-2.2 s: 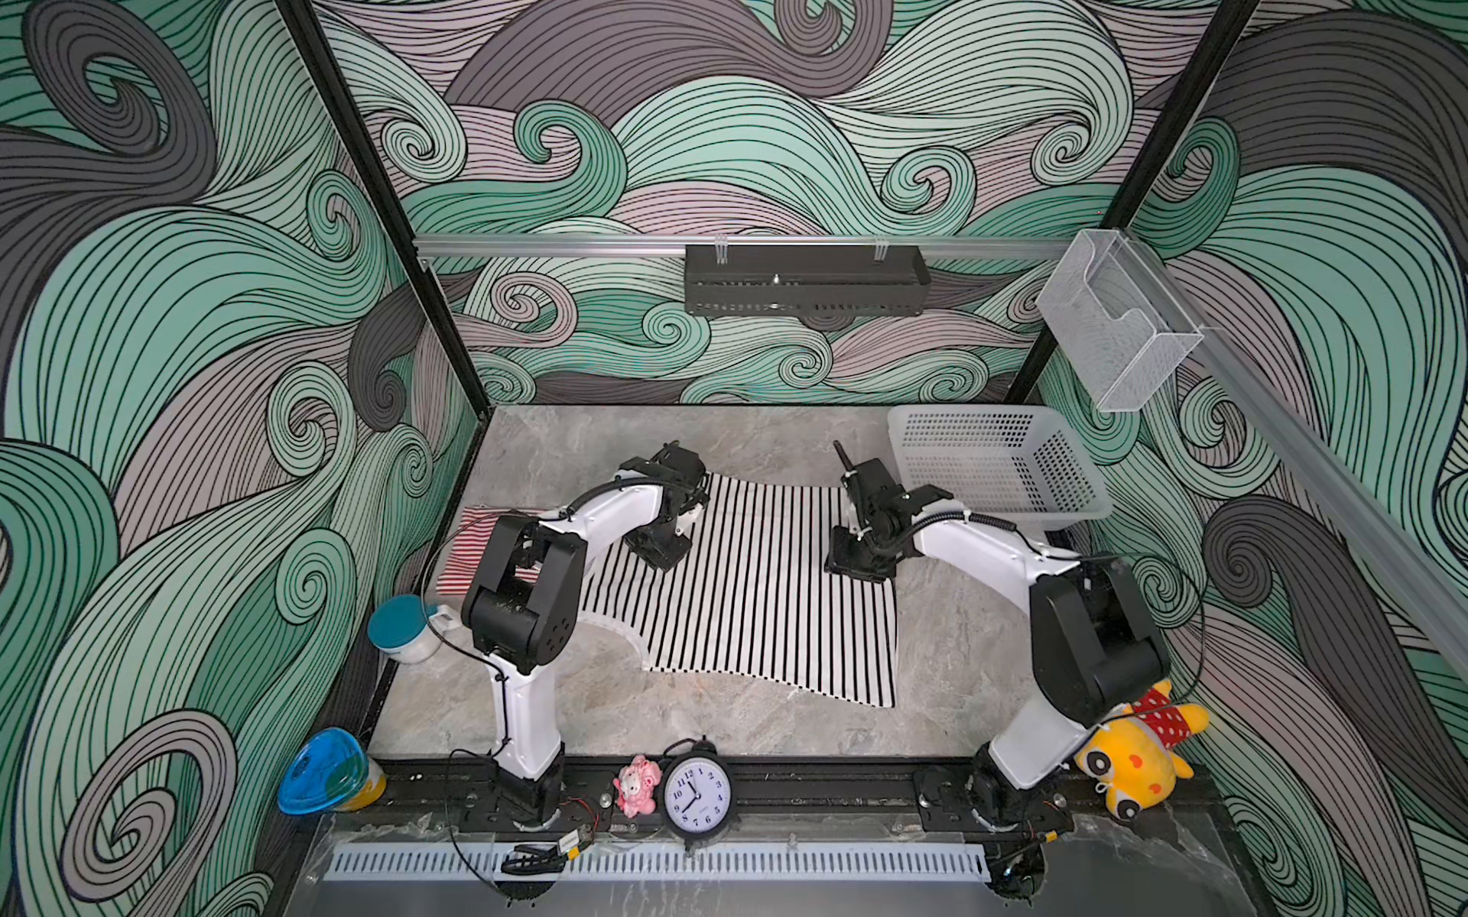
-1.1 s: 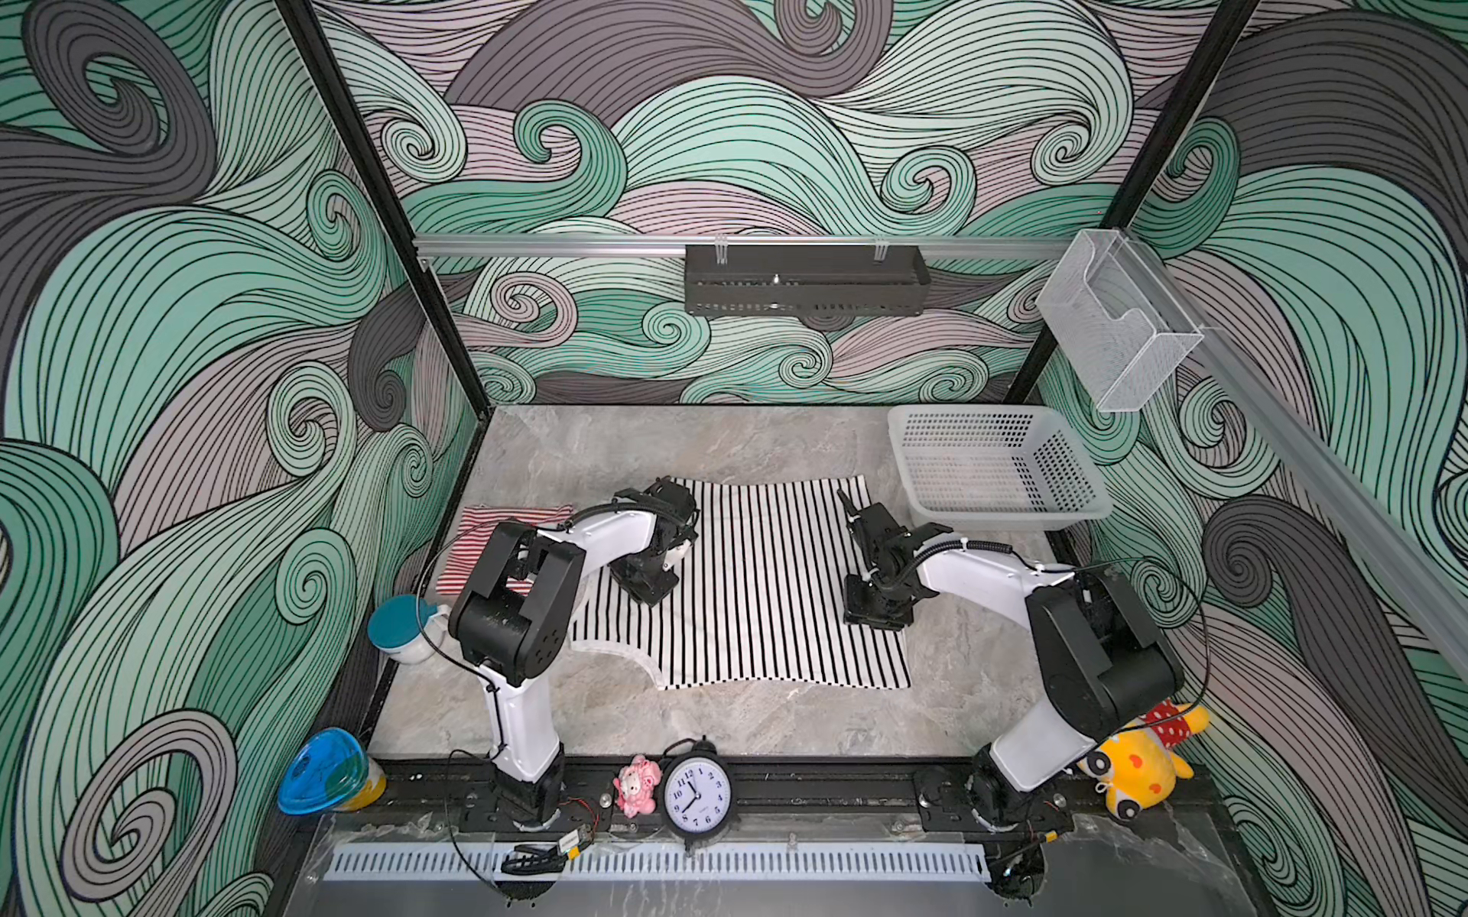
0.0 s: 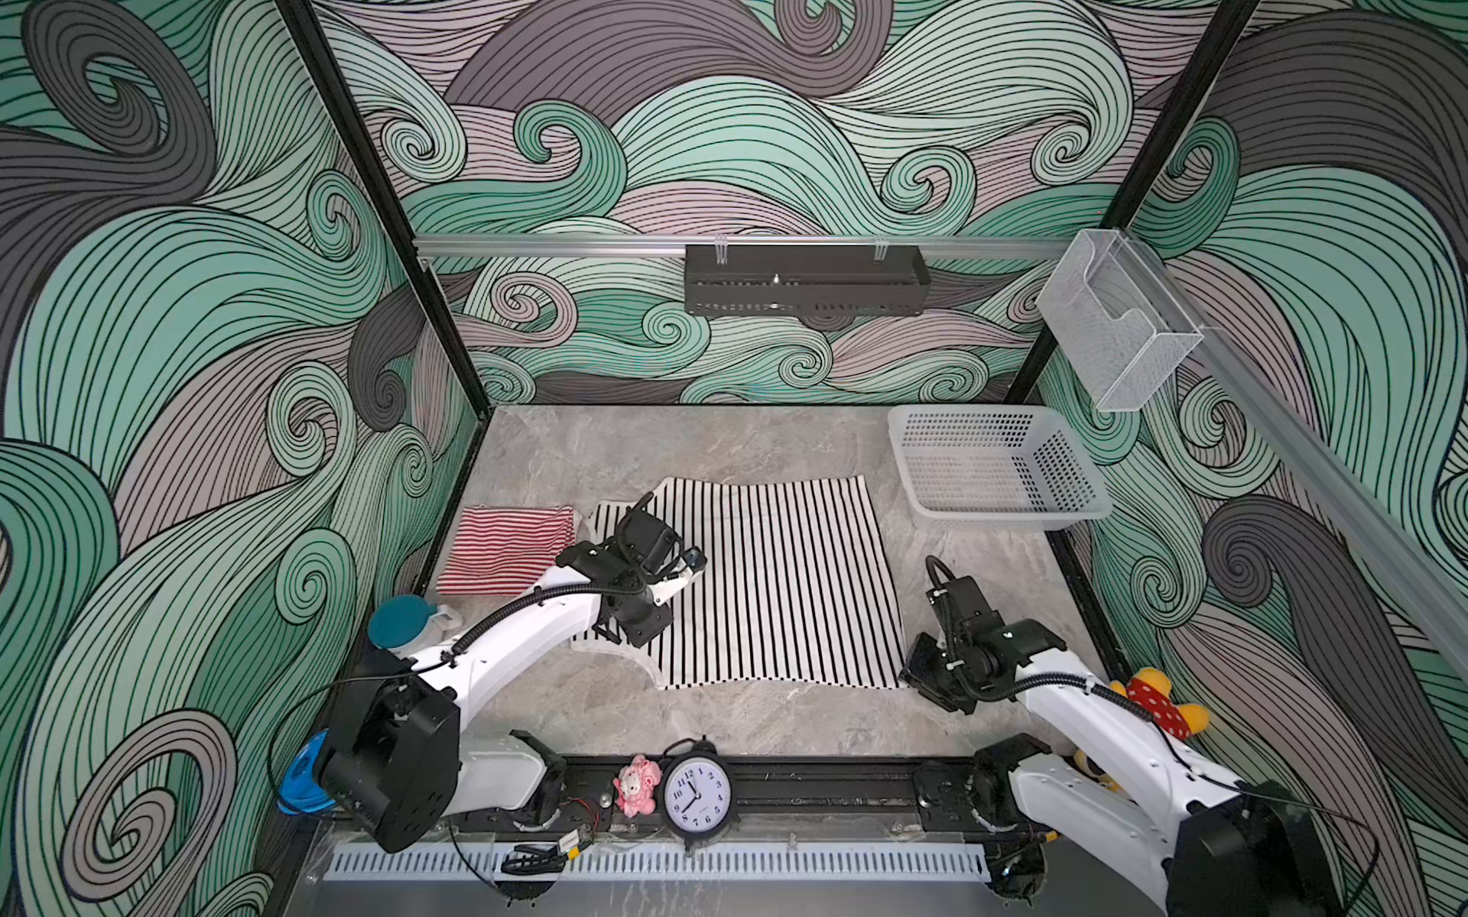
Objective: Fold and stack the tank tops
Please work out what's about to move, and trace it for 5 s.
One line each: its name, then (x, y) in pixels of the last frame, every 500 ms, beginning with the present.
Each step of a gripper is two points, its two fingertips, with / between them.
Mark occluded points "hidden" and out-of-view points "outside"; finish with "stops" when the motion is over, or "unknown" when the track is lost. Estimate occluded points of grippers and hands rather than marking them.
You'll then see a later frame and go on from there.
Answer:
robot's left gripper: (646, 608)/(655, 621) (651, 610)/(660, 624) (648, 623)/(656, 636) (660, 657)/(668, 675) (660, 685)/(664, 700) (659, 682)/(664, 696) (659, 680)/(664, 696) (666, 684)/(667, 690) (668, 703)/(668, 704) (669, 693)/(669, 693) (668, 639)/(668, 640)
robot's right gripper: (901, 678)/(919, 690) (902, 684)/(915, 692) (906, 685)/(906, 685) (906, 661)/(906, 661) (906, 666)/(907, 666) (905, 666)/(905, 666) (902, 664)/(902, 664) (903, 663)/(904, 663) (912, 658)/(912, 658) (915, 647)/(916, 647) (906, 608)/(906, 608)

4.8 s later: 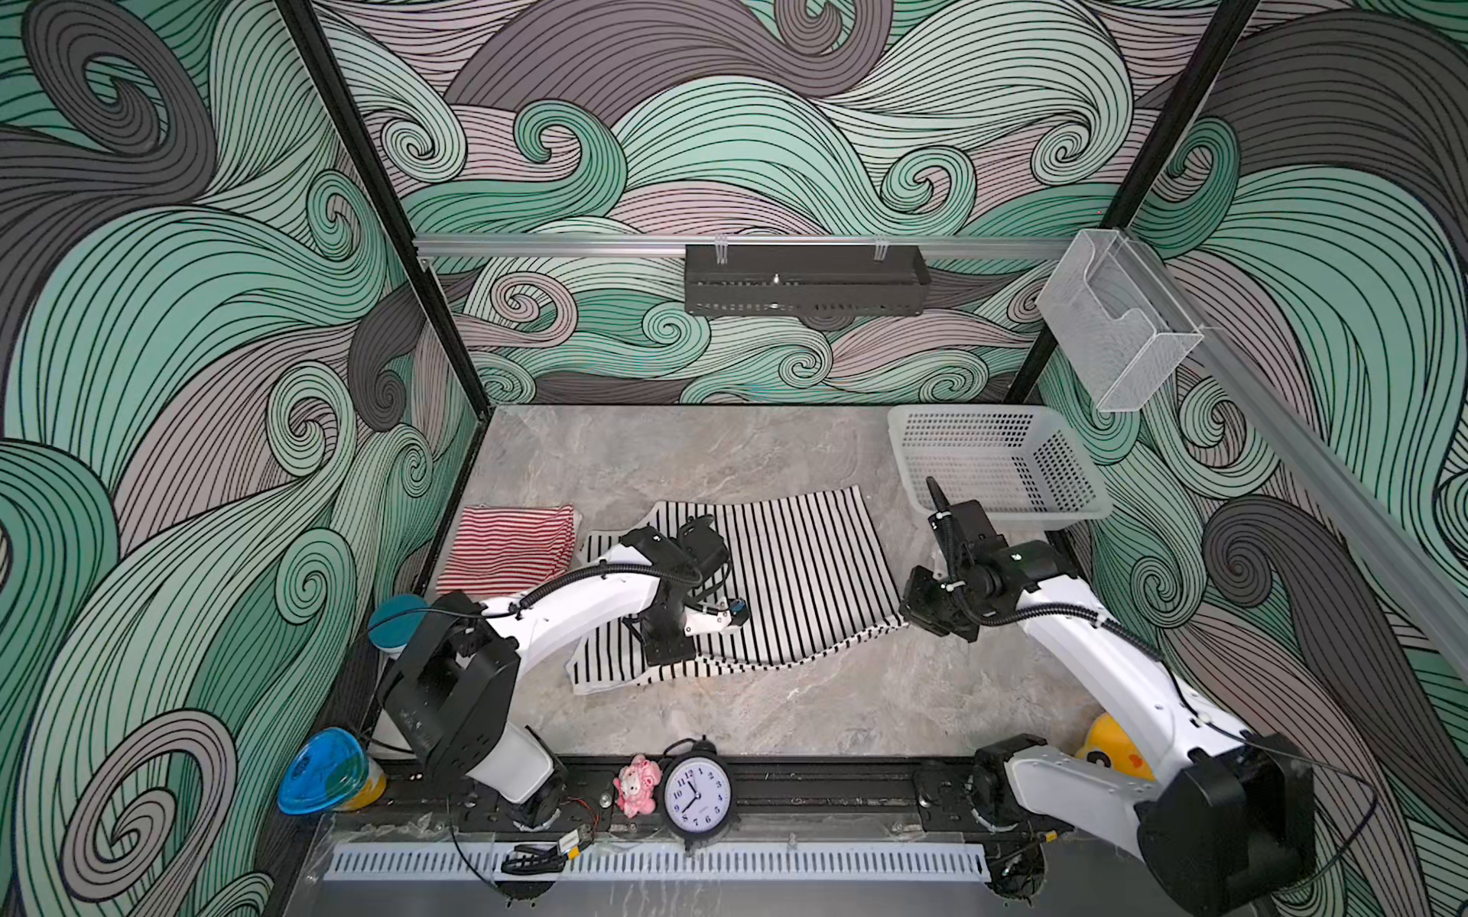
robot's left gripper: (670, 653)/(670, 654) (669, 629)/(669, 630) (669, 618)/(669, 620) (657, 584)/(664, 602) (602, 647)/(605, 657) (590, 653)/(593, 660) (586, 651)/(589, 657) (584, 653)/(587, 660) (573, 653)/(577, 664) (600, 552)/(609, 565) (631, 494)/(643, 503)
robot's right gripper: (908, 618)/(908, 618) (905, 598)/(905, 598) (901, 595)/(901, 595) (891, 578)/(911, 587) (882, 622)/(902, 631) (876, 623)/(896, 631) (873, 623)/(893, 631) (875, 651)/(895, 658) (875, 644)/(900, 653) (842, 508)/(864, 516) (832, 469)/(851, 476)

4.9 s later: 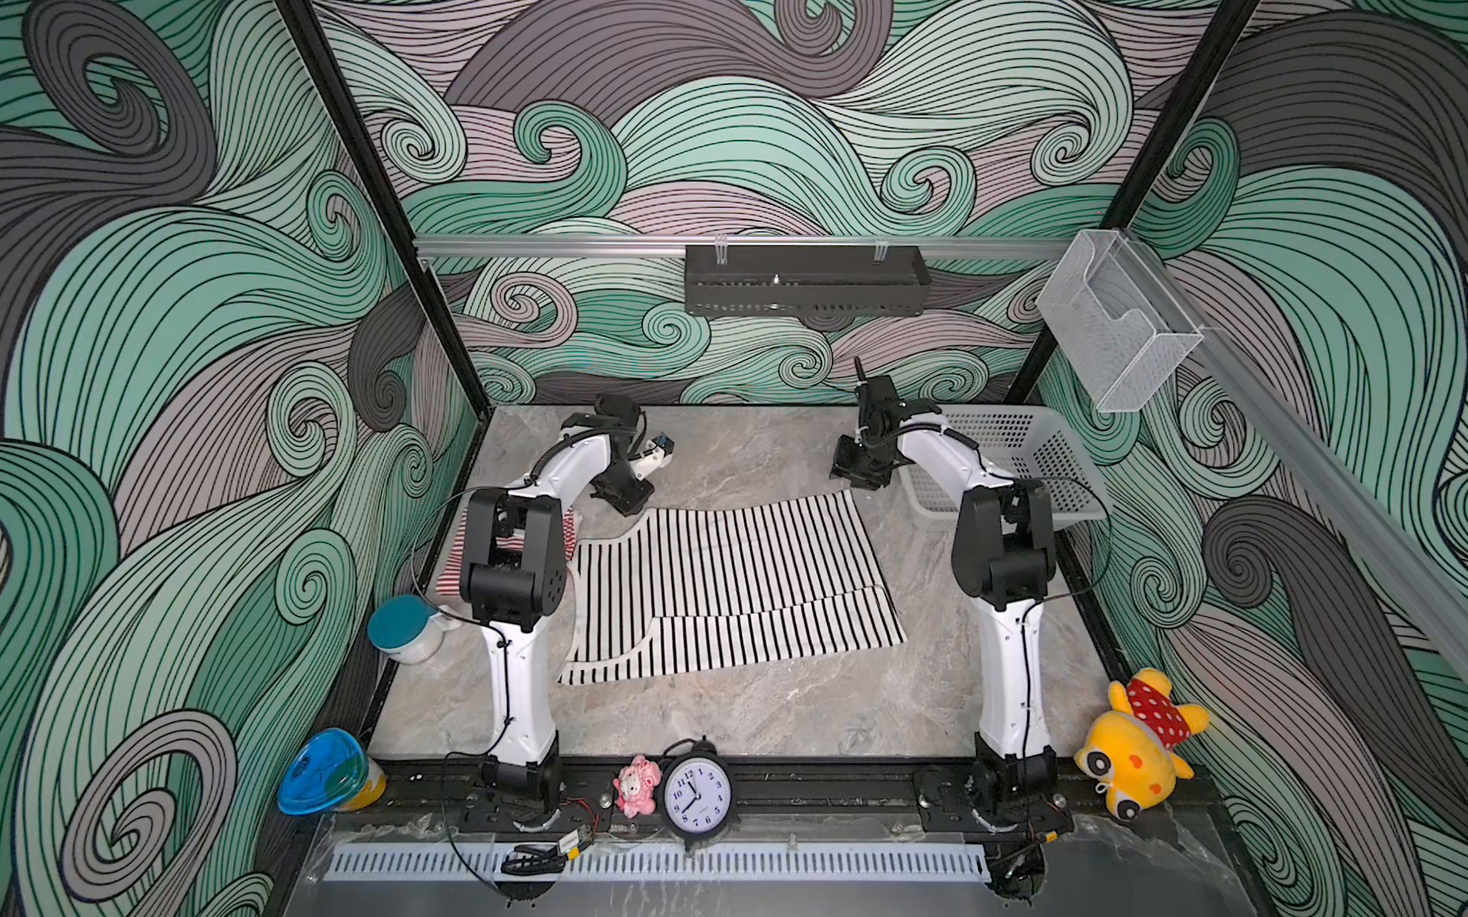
robot's left gripper: (626, 501)/(638, 511) (643, 490)/(655, 497) (648, 496)/(661, 502) (649, 496)/(661, 502) (649, 496)/(662, 502) (653, 498)/(665, 504) (648, 506)/(661, 512) (653, 510)/(658, 513) (661, 522)/(661, 522) (660, 528)/(661, 529) (659, 567)/(660, 567)
robot's right gripper: (833, 475)/(852, 482) (840, 477)/(860, 482) (840, 486)/(854, 490) (843, 485)/(848, 486) (846, 492)/(849, 493) (848, 484)/(849, 485) (849, 484)/(849, 484) (849, 486)/(849, 486) (857, 484)/(857, 484) (864, 510)/(864, 510) (876, 535)/(876, 535)

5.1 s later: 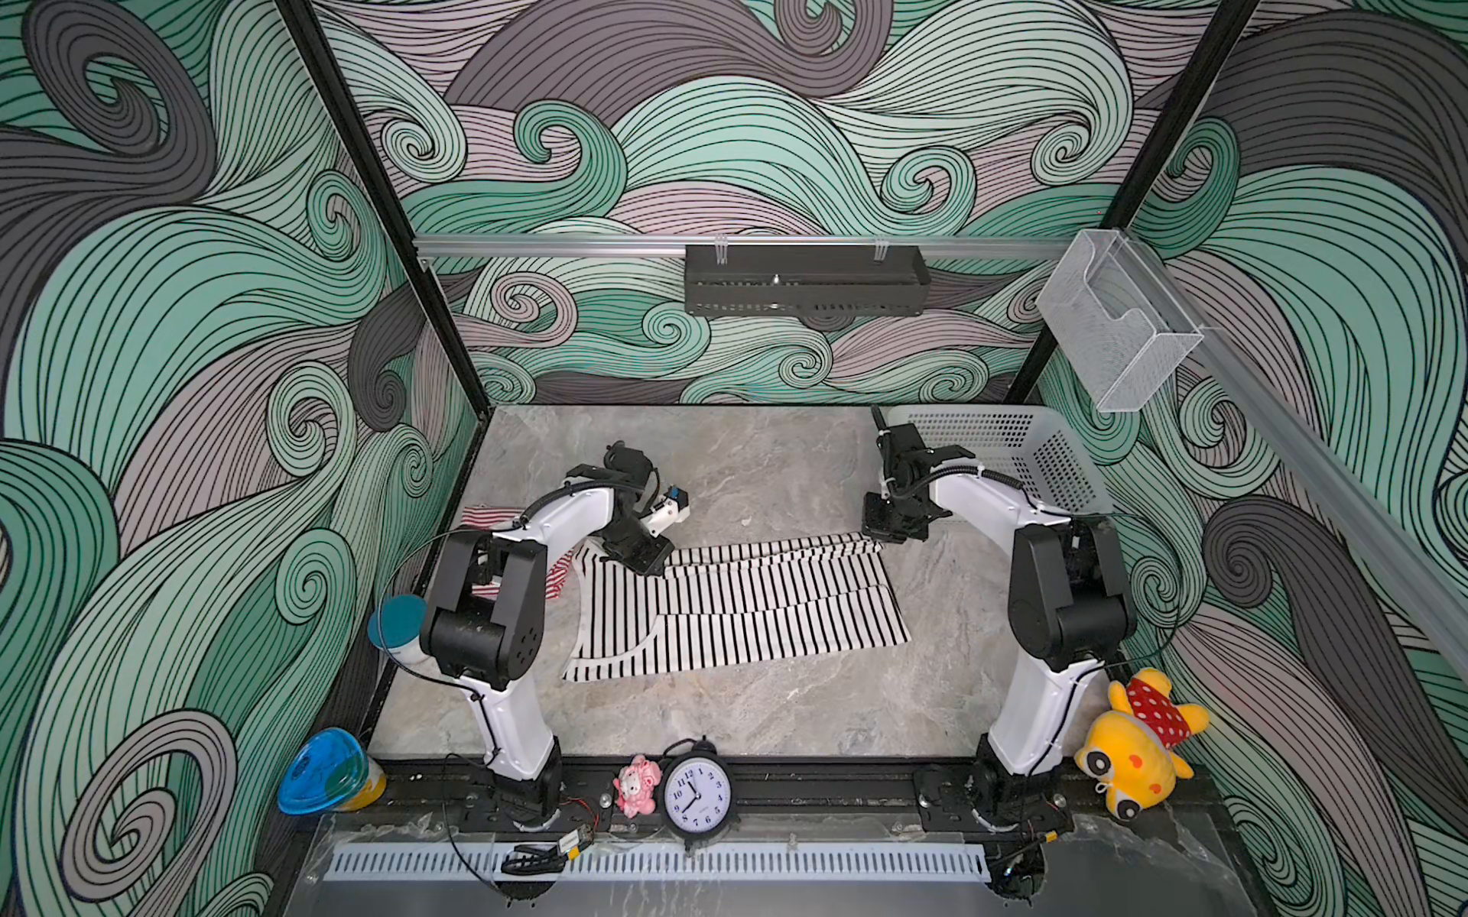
black and white striped tank top: (734, 605) (734, 607) (734, 608) (734, 608) (738, 606) (752, 598) (759, 605) (759, 605) (761, 605) (762, 599) (763, 582)
robot's left gripper: (659, 571)/(659, 572) (657, 586)/(658, 587) (661, 602)/(664, 605) (654, 589)/(663, 597) (662, 602)/(669, 609) (668, 552)/(674, 559) (682, 504)/(687, 511) (672, 552)/(678, 561) (666, 604)/(673, 612) (665, 576)/(671, 585) (674, 500)/(680, 508)
robot's right gripper: (877, 538)/(877, 538) (877, 548)/(877, 548) (871, 555)/(886, 558) (847, 551)/(856, 552) (857, 581)/(864, 582) (874, 597)/(882, 599) (869, 629)/(885, 633) (871, 594)/(889, 597) (880, 594)/(897, 597) (883, 614)/(900, 618) (861, 628)/(878, 631)

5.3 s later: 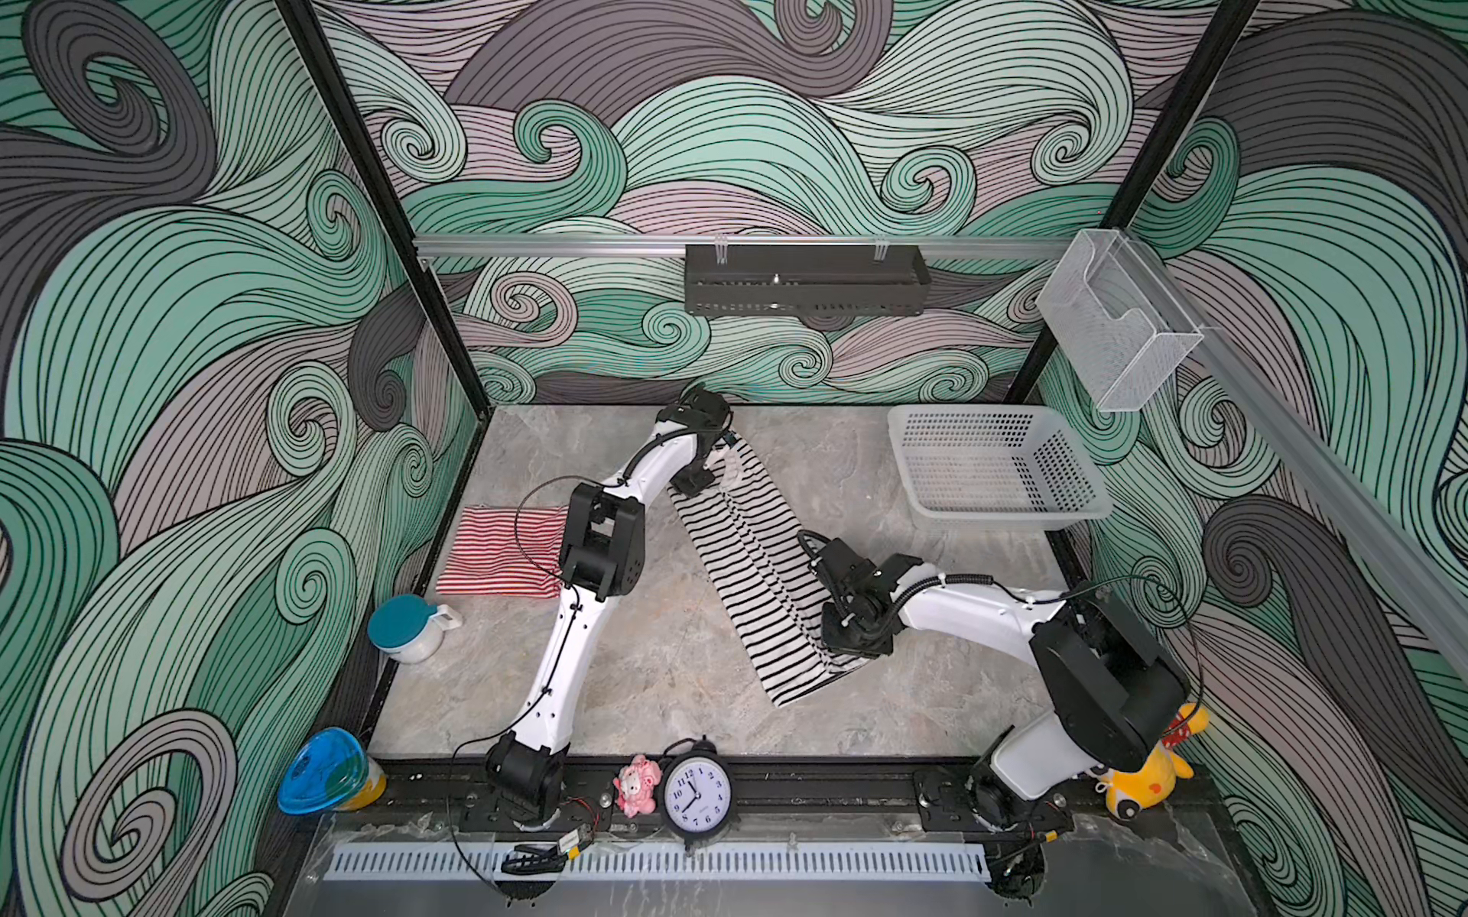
robot's left gripper: (675, 478)/(680, 486) (672, 500)/(680, 508) (698, 556)/(705, 564) (687, 545)/(693, 553) (655, 508)/(662, 514) (646, 549)/(658, 560) (655, 599)/(666, 613) (663, 607)/(673, 622) (672, 626)/(680, 643) (681, 654)/(688, 674) (682, 667)/(688, 688)
robot's right gripper: (833, 647)/(850, 649) (829, 634)/(849, 638) (836, 647)/(853, 650) (816, 655)/(833, 657) (780, 662)/(799, 665) (802, 668)/(827, 677) (804, 675)/(820, 686) (799, 677)/(808, 684) (799, 677)/(800, 678) stops

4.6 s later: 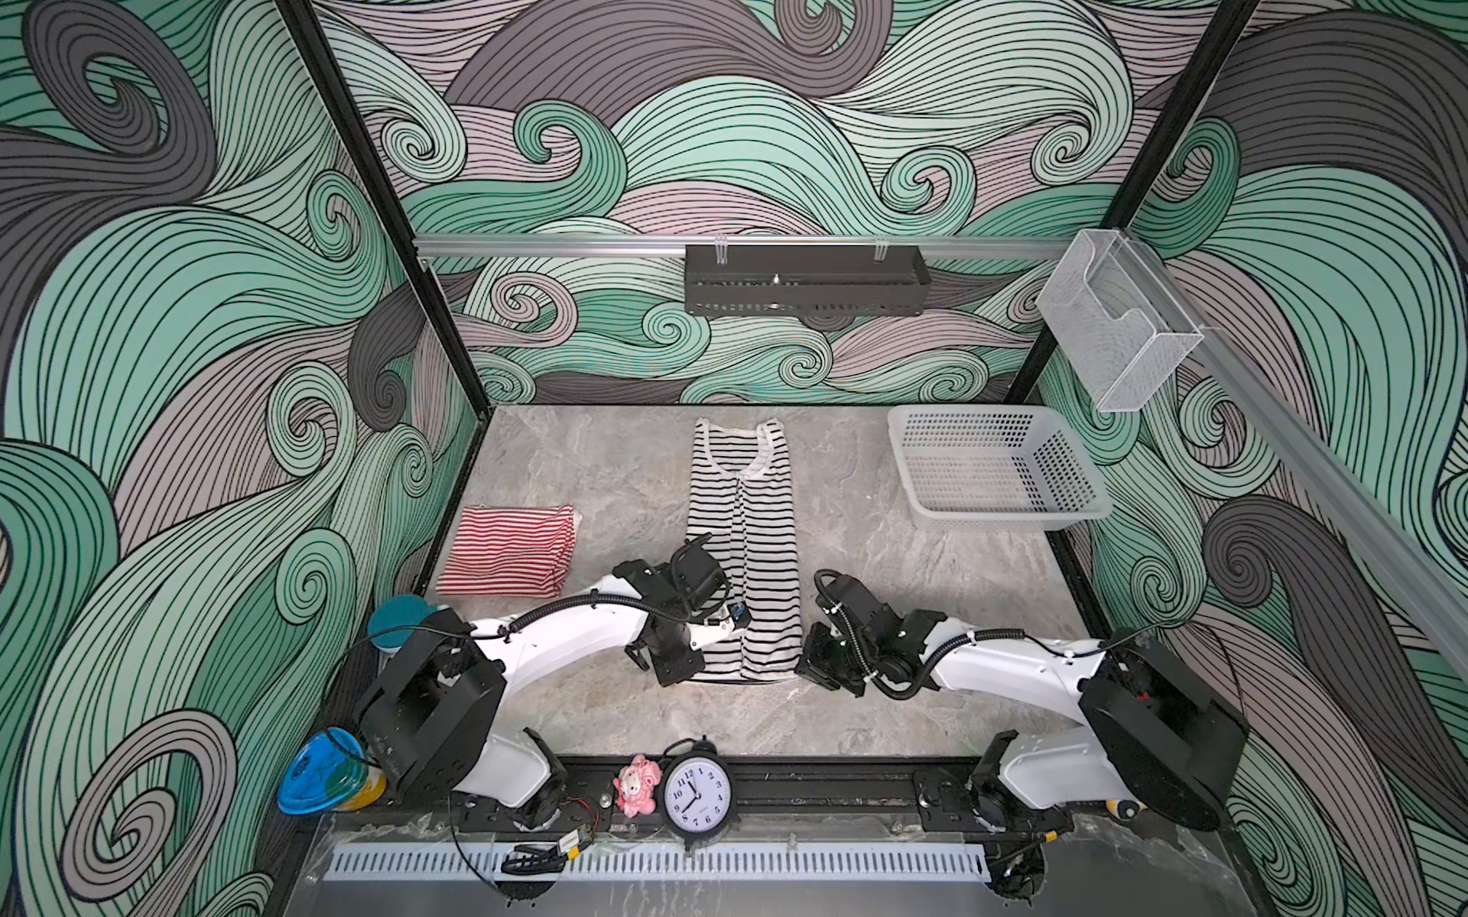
black and white striped tank top: (741, 557) (741, 557) (741, 557) (736, 565) (733, 557) (732, 543) (734, 535) (737, 527) stops
robot's left gripper: (682, 655)/(689, 676) (682, 667)/(688, 688) (682, 669)/(684, 677) (684, 684)/(684, 685) (683, 658)/(683, 659) (687, 568)/(687, 568) (683, 509)/(683, 509) (672, 512)/(673, 514) (678, 499)/(679, 502) stops
robot's right gripper: (798, 671)/(798, 671) (797, 671)/(797, 671) (799, 669)/(799, 669) (799, 665)/(799, 665) (803, 647)/(803, 647) (801, 565)/(801, 565) (785, 502)/(785, 502) (779, 499)/(779, 500) (781, 479)/(782, 479) (774, 474)/(777, 477) (780, 489)/(789, 496)

